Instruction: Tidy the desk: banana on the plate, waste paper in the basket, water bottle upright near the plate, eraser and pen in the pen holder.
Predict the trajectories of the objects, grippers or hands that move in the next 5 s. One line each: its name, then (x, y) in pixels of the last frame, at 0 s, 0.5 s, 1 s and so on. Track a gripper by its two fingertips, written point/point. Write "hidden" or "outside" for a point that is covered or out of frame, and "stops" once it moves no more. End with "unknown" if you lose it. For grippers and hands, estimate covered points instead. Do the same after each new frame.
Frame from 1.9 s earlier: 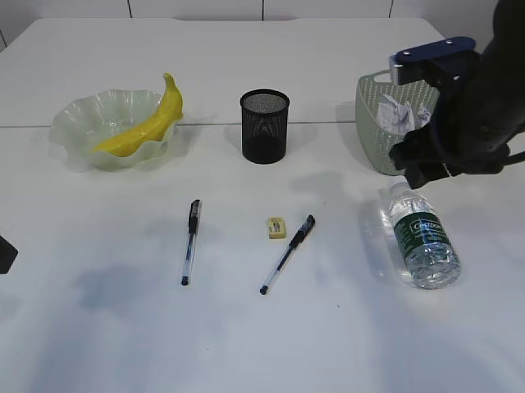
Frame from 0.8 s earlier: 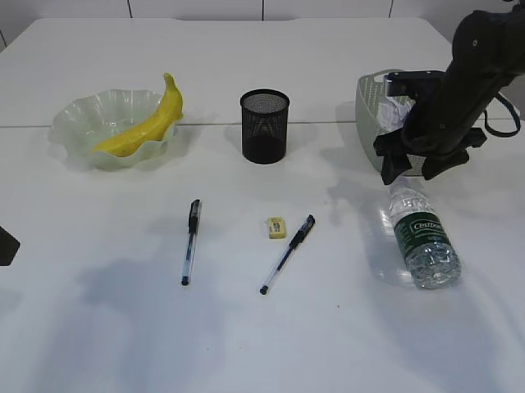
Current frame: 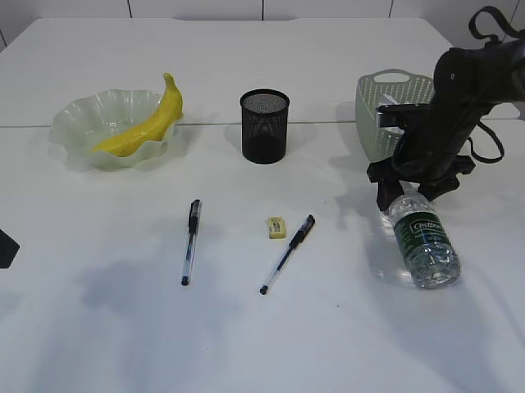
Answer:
clear water bottle with green label: (422, 235) (428, 223) (435, 212) (440, 191) (442, 157) (443, 124) (399, 100) (358, 84) (322, 78) (285, 73) (217, 82)
robot's left gripper: outside/(7, 252) outside/(6, 258) outside/(6, 258) outside/(6, 258) outside/(4, 261) outside/(11, 250) (19, 209)/(52, 219) (64, 170)/(92, 180) (98, 122)/(121, 135) (123, 91)/(140, 113) (126, 47)/(143, 66)
robot's right gripper: (382, 206)/(416, 202) (391, 209)/(413, 206) (397, 193)/(418, 190) (408, 149)/(430, 146) (421, 110)/(443, 105) (409, 69)/(431, 64) (376, 38)/(395, 33) (330, 5)/(343, 3) outside outside outside

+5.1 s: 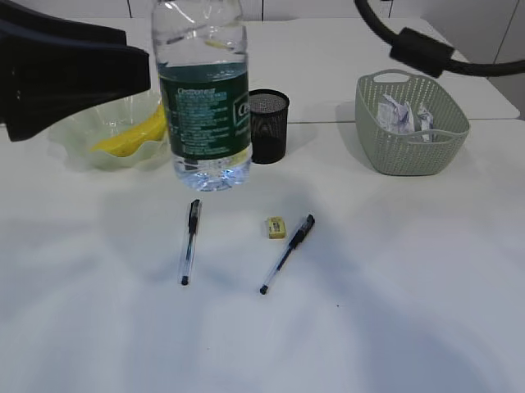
clear water bottle with green label: (203, 84) (157, 77) (129, 80) (106, 85) (104, 84) (103, 84) (103, 85) (102, 87) (100, 91) (97, 90) (87, 85)
robot's left gripper: (126, 44)/(143, 62) (124, 31)/(142, 47) (123, 23)/(141, 38) (124, 20)/(140, 34) (125, 20)/(138, 31) (126, 20)/(138, 31) (126, 21)/(138, 32) (126, 23)/(138, 36) (128, 38)/(141, 54) (126, 38)/(140, 55) (110, 39)/(131, 53)
robot's right gripper: outside outside outside outside outside outside outside outside outside outside (250, 39)/(273, 25)

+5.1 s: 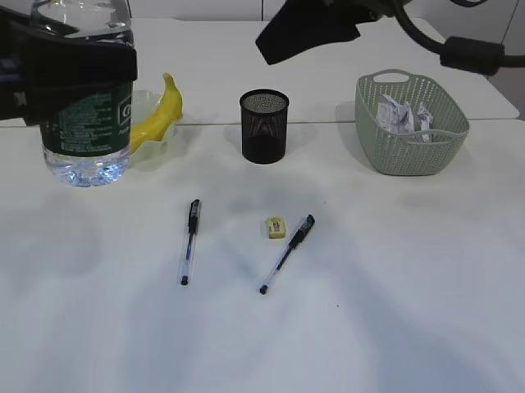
clear water bottle with green label: (85, 84) (67, 81) (56, 90) (55, 115) (54, 139) (58, 162) (71, 184) (72, 192) (54, 176) (42, 154) (35, 126)
robot's left gripper: (106, 38)/(129, 52) (87, 37)/(115, 51) (55, 41)/(88, 52) (28, 53)/(65, 64) (44, 103)/(79, 118) (69, 145)/(99, 161) (87, 170)/(111, 191) (88, 169)/(112, 190) (61, 156)/(88, 177) (61, 148)/(85, 176) (29, 124)/(54, 153)
robot's right gripper: (262, 48)/(285, 34) (330, 100)/(357, 85) (361, 144)/(391, 129) (361, 143)/(391, 129) (361, 143)/(391, 129) (362, 143)/(392, 129) (363, 143)/(393, 129) (362, 146)/(391, 132) (365, 163)/(394, 147) (365, 162)/(394, 147) (368, 176)/(397, 160)

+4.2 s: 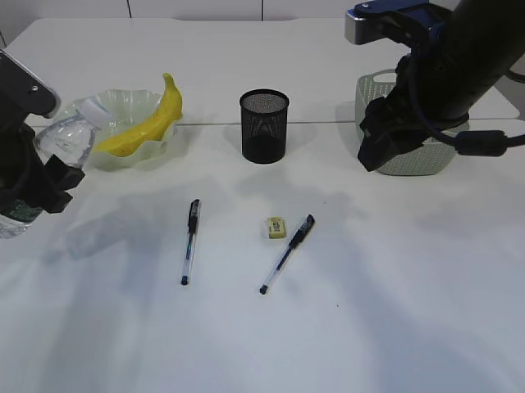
clear water bottle with green label: (47, 170) (39, 143) (32, 115) (25, 87) (60, 97) (49, 113) (45, 128) (62, 132) (79, 137) (85, 147) (85, 157)
robot's left gripper: (50, 149)/(77, 171) (50, 143)/(73, 172) outside/(29, 124) (5, 66)/(48, 78) (60, 82)/(98, 86) (47, 99)/(82, 103) (48, 119)/(78, 124) (57, 122)/(85, 131) (83, 124)/(108, 133) (90, 142)/(114, 149) (88, 140)/(112, 145)
robot's right gripper: (365, 162)/(394, 147) (365, 162)/(394, 147) (371, 186)/(399, 170) (370, 187)/(398, 171) (370, 189)/(399, 173) (370, 190)/(398, 174) (370, 190)/(398, 174) (369, 191)/(397, 175) (368, 192)/(396, 177) (366, 195)/(395, 181) (365, 196)/(394, 182)

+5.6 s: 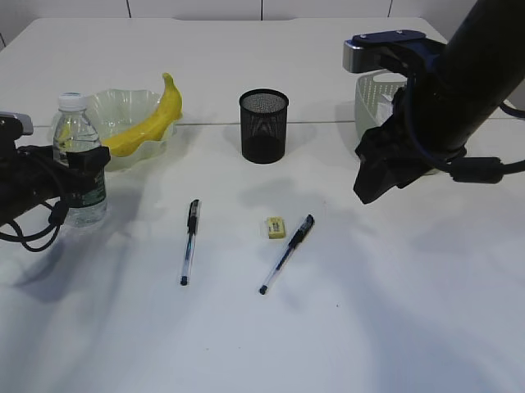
robot's left gripper: (79, 149)/(106, 152) (78, 141)/(110, 145) (84, 142)/(119, 149) (79, 139)/(115, 147) (56, 116)/(96, 125) (22, 96)/(68, 107) outside/(45, 82) outside/(32, 81) (21, 83)/(59, 97) (44, 85)/(79, 102) (96, 119)/(129, 140)
robot's right gripper: (361, 196)/(391, 182) (359, 195)/(389, 183) (359, 195)/(388, 183) (359, 195)/(388, 183) (359, 195)/(388, 183) (356, 195)/(386, 183) (359, 201)/(388, 188) (364, 209)/(388, 191) (345, 202)/(361, 180) (327, 197)/(335, 168) (310, 197)/(312, 167)

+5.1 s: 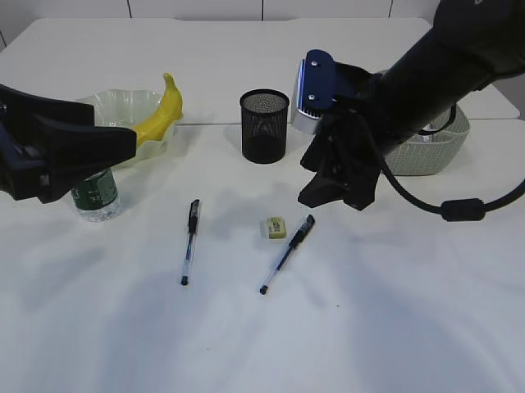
robot's right gripper: (304, 199)/(305, 168) (278, 212)/(281, 183) (245, 196)/(265, 179) (246, 203)/(273, 196) (246, 210)/(272, 206) (257, 220)/(284, 215) (255, 232)/(282, 227) (266, 233)/(290, 226) (266, 231)/(289, 224) (263, 230)/(279, 225) (267, 229)/(276, 225)

